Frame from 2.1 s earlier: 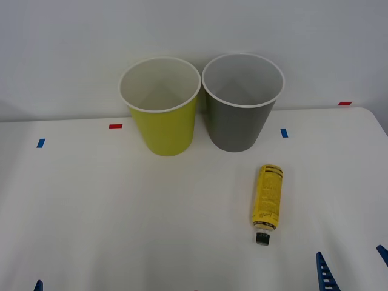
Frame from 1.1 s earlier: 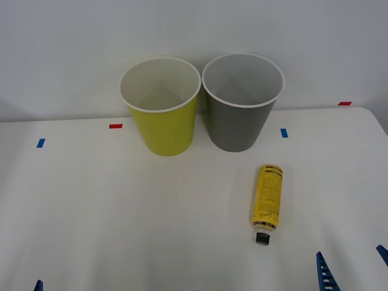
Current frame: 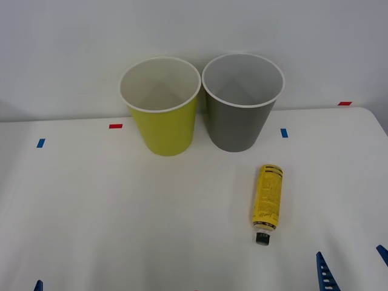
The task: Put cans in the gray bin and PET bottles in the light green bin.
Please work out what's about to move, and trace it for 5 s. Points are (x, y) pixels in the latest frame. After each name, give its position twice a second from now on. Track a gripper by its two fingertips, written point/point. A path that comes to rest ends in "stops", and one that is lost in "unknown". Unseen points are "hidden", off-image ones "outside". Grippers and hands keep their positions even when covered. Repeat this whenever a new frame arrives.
robot's right gripper: (322, 257)/(378, 250) (319, 262)/(373, 256) (302, 251)/(352, 244) (286, 226)/(333, 219) (283, 200)/(329, 196) (280, 190)/(324, 195) (268, 177)/(311, 183) (268, 176)/(311, 179) (266, 185)/(307, 184) (263, 189)/(303, 188) (265, 188)/(305, 186)

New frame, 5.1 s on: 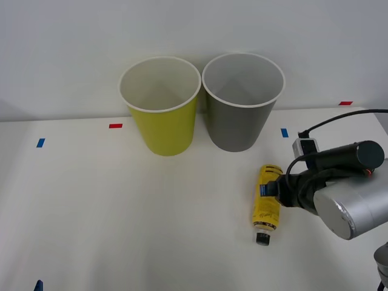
yellow-labeled PET bottle with black cap: (267, 202) (267, 202) (267, 202) (267, 202) (267, 202) (267, 202) (267, 202) (267, 202) (271, 202) (283, 202) (290, 199)
robot's right gripper: (263, 188)/(303, 188) (260, 183)/(298, 189) (254, 179)/(290, 189) (258, 177)/(294, 186) (254, 180)/(290, 191) (253, 183)/(288, 193) (252, 180)/(287, 190) (257, 183)/(275, 188) (264, 183)/(270, 184) (273, 178)/(280, 178) (278, 174)/(286, 174)

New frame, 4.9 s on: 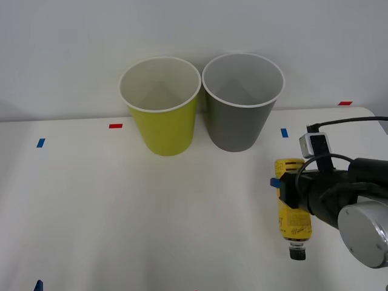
yellow-labeled PET bottle with black cap: (294, 206) (264, 154) (234, 103) (206, 61) (181, 39) (160, 24) (151, 24) (153, 26) (151, 30) (148, 33) (151, 74)
robot's right gripper: (279, 178)/(287, 177) (270, 134)/(278, 132) (228, 70)/(236, 68) (185, 23)/(195, 21) outside outside outside outside outside outside outside

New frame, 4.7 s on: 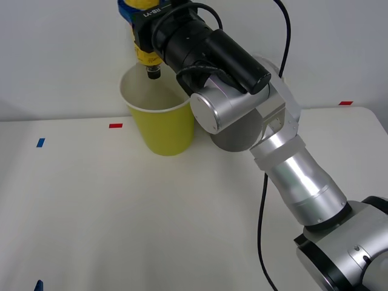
yellow-labeled PET bottle with black cap: (146, 35) (153, 94) (158, 103) (163, 109) (166, 112) stops
robot's right gripper: outside outside outside (129, 6)/outside (176, 16)/(226, 3) (256, 51)/(306, 43) (289, 93)/(341, 87) (292, 123)/(343, 116) (301, 173)/(352, 165) (310, 211)/(365, 202) (317, 227)/(374, 218)

